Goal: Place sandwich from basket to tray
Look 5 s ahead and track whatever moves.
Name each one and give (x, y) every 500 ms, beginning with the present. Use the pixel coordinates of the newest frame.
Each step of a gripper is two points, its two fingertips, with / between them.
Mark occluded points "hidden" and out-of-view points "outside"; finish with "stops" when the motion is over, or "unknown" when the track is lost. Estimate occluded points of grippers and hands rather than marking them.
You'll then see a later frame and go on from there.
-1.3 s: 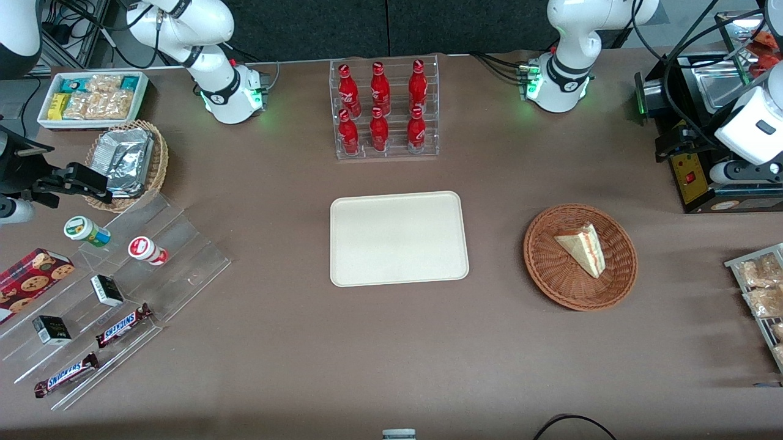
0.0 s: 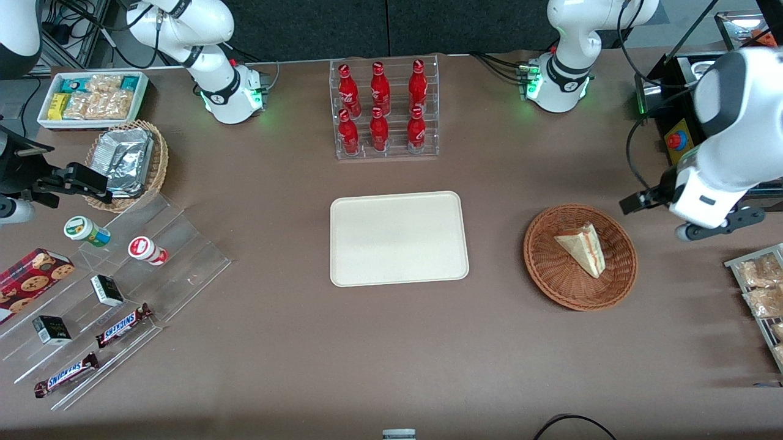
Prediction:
triangular sandwich: (582, 248) (582, 248) (582, 248) (582, 248) (582, 248) (581, 249) (570, 243) (539, 238) (475, 238) (412, 237) (401, 238)
gripper: (625, 211)/(666, 199) (600, 236)/(627, 216) (587, 244)/(611, 224) (582, 248)/(604, 228) (573, 249)/(595, 229) (575, 243)/(582, 236) (581, 231)/(587, 226) (535, 221)/(541, 219) (455, 221)/(461, 219) (406, 220)/(412, 219) (395, 224)/(401, 223)

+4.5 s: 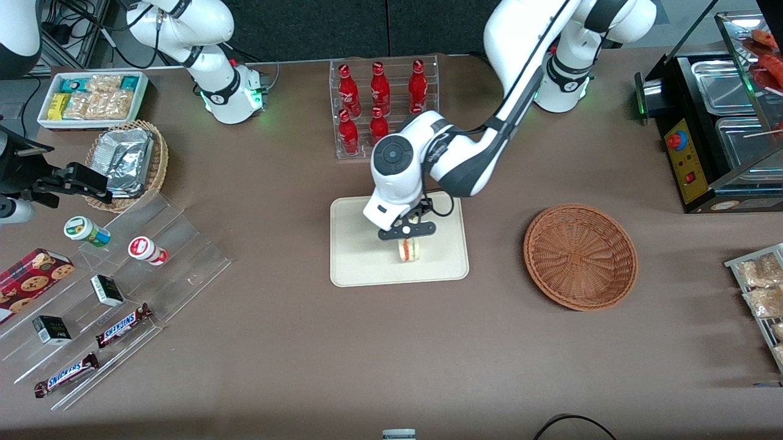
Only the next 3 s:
gripper: (405, 220)/(410, 219) (395, 224)/(400, 224) (393, 225)/(398, 225) (383, 226)/(408, 223) (428, 218)/(467, 206) (515, 200)/(559, 185) (612, 179)/(662, 173)

